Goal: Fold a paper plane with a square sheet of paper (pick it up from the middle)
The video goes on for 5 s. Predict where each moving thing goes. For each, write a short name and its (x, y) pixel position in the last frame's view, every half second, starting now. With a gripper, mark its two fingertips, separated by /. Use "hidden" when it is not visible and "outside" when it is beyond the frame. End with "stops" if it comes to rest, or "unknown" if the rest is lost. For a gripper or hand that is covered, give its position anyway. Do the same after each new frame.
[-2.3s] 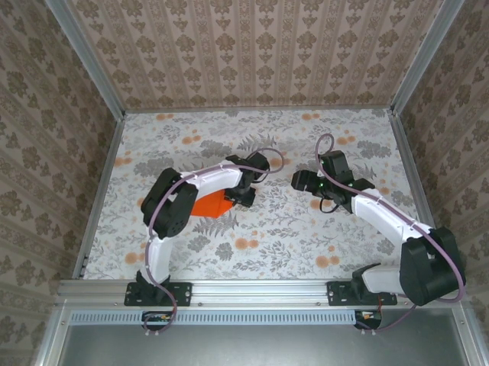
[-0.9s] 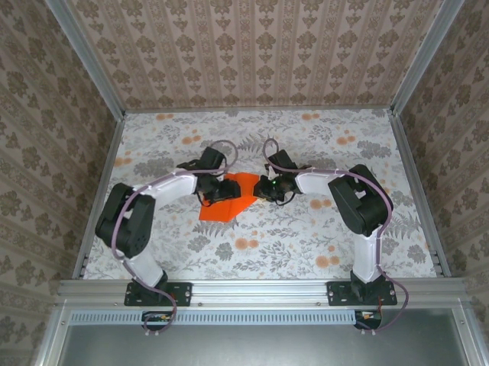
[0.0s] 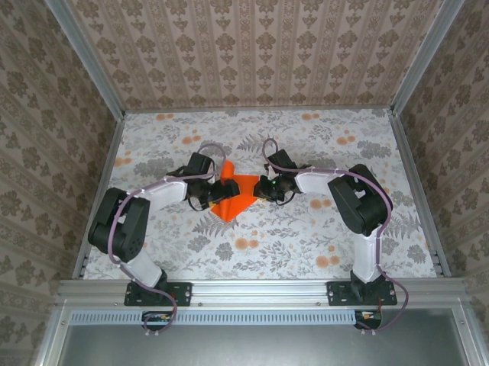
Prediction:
orange paper sheet: (233, 191) (240, 193) (244, 194) (244, 197) (246, 201) (252, 203) stops
robot's left gripper: (218, 202)/(236, 194) (235, 192)/(249, 185) (227, 185)/(242, 179) (194, 196)/(214, 184) (192, 199)/(211, 186) (206, 201)/(222, 191) (244, 198)/(249, 196) (245, 200)/(249, 199) stops
robot's right gripper: (254, 196)/(257, 197) (255, 195)/(258, 196) (267, 180)/(269, 181) (229, 196)/(232, 196) (232, 210)/(236, 209) (243, 216)/(252, 212) (269, 207)/(284, 211) (266, 216)/(276, 220) (264, 218)/(271, 222) (265, 220)/(271, 224) (268, 218)/(270, 219)

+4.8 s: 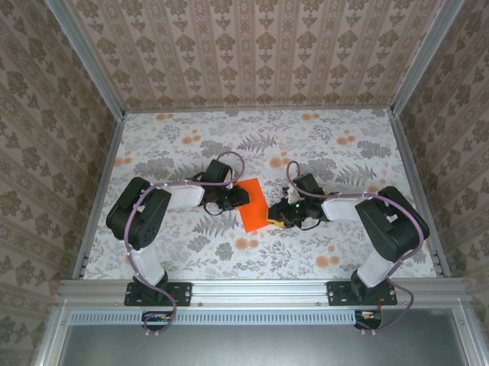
robot's left gripper: (244, 204)/(248, 202) (245, 203)/(249, 202) (240, 195)/(245, 193) (239, 194)/(242, 193) (240, 196)/(242, 195) (240, 196)/(242, 195) (240, 196)/(242, 195) (241, 196)/(242, 195) (241, 196)/(242, 195) (237, 194)/(240, 193) (232, 189)/(235, 188)
robot's right gripper: (266, 219)/(270, 222) (267, 217)/(268, 218) (257, 208)/(257, 208) (252, 206)/(252, 206) (249, 204)/(250, 205) (248, 204)/(248, 204) (249, 206)/(249, 206) (248, 205)/(248, 206) (248, 206)/(249, 207) (245, 204)/(249, 206) (245, 203)/(249, 206)

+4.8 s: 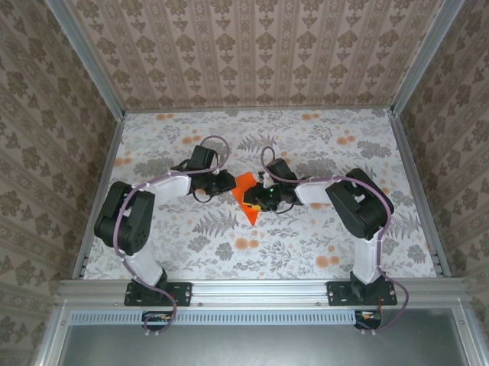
robot's left gripper: (231, 187)/(234, 186) (241, 194)/(241, 194) (245, 202)/(245, 202) (245, 205)/(245, 205) stops
robot's right gripper: (243, 202)/(249, 206) (249, 206)/(249, 206) (249, 206)/(249, 206) (249, 206)/(249, 206) (253, 197)/(253, 198) (254, 200)/(254, 200) (263, 192)/(263, 192) (263, 192)/(263, 192) (249, 219)/(250, 219) (250, 222)/(250, 222) (255, 222)/(255, 222)

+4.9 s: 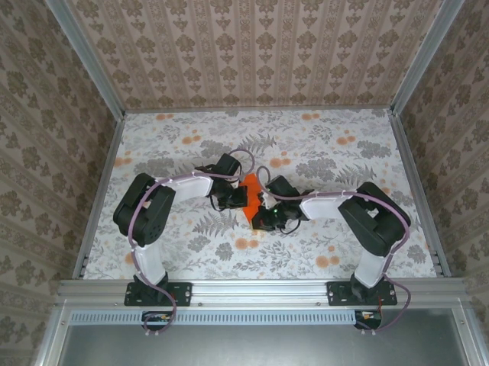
orange paper sheet: (249, 197) (251, 196) (256, 197) (260, 197) stops
robot's left gripper: (244, 206)/(244, 206) (244, 204)/(244, 204) (239, 201)/(243, 201) (253, 213)/(253, 213) (253, 217)/(253, 217) stops
robot's right gripper: (252, 228)/(253, 228) (253, 197)/(253, 198) (260, 204)/(261, 204) (263, 204)/(263, 204) (264, 199)/(265, 199) (259, 212)/(260, 212) (262, 211)/(262, 211) (279, 196)/(279, 196) (264, 198)/(264, 198) (263, 206)/(263, 206) (263, 205)/(263, 205)

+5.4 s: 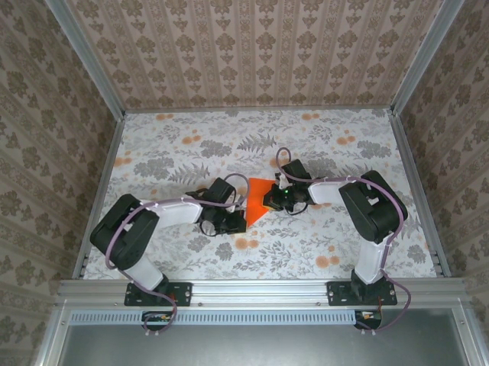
orange paper sheet: (260, 198) (260, 198) (260, 198) (260, 198) (260, 198) (262, 197) (267, 193) (273, 190) (275, 189) (273, 193) (274, 196)
robot's left gripper: (245, 231)/(245, 231) (256, 207)/(257, 207) (251, 206)/(251, 206) (248, 209)/(249, 209) (248, 209)/(249, 209) (246, 207)/(249, 207) (236, 195)/(249, 193) (241, 192)/(260, 196) (253, 192)/(269, 203) (260, 201)/(270, 211) (264, 201)/(268, 206)
robot's right gripper: (263, 205)/(264, 205) (266, 190)/(271, 192) (273, 197)/(281, 202) (271, 200)/(278, 204) (268, 202)/(273, 206) (263, 200)/(268, 203) (267, 203)/(268, 203) (280, 194)/(280, 195) (278, 193)/(278, 193) (274, 194)/(275, 195) (274, 194)/(278, 199)

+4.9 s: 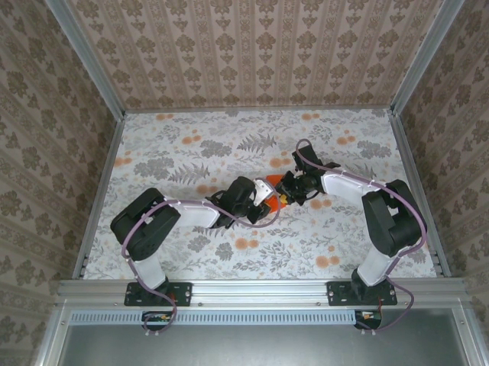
orange paper sheet: (273, 195) (277, 201) (281, 203) (279, 204) stops
robot's left gripper: (263, 201)/(268, 207) (266, 205)/(267, 207) (268, 211)/(268, 211) (270, 211)/(270, 211) (271, 212)/(271, 212) (270, 212)/(273, 212) (268, 208)/(274, 209) (267, 204)/(270, 204) (269, 209)/(271, 209) stops
robot's right gripper: (274, 194)/(278, 198) (276, 188)/(285, 198) (285, 183)/(296, 193) (282, 196)/(289, 203) (277, 200)/(284, 206) (276, 200)/(284, 206) (276, 199)/(284, 206) (275, 199)/(284, 206) (275, 200)/(285, 206) (277, 201)/(285, 206) (278, 202)/(285, 207)

